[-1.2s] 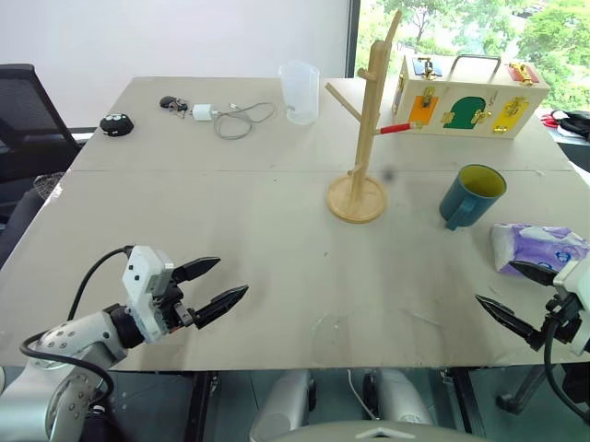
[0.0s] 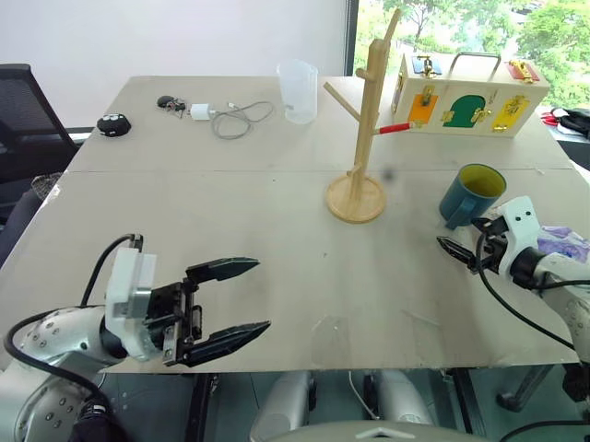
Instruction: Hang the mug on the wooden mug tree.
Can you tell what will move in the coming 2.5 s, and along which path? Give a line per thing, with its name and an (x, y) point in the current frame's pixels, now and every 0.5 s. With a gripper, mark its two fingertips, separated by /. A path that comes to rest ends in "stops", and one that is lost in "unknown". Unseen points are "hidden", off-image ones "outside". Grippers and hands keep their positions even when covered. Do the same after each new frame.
teal mug with yellow-green interior: (472, 196) (470, 195) (465, 183) (445, 136) (416, 113) (397, 145)
left gripper: (260, 262)/(271, 322) (260, 254)/(276, 310) (263, 240)/(283, 294) (255, 227)/(279, 277) (232, 215)/(261, 262) (227, 208)/(260, 251)
right gripper: (471, 221)/(437, 238) (454, 217)/(429, 229) (440, 202)/(426, 207) (420, 167)/(408, 171) (394, 149)/(382, 154) (393, 153)/(380, 169)

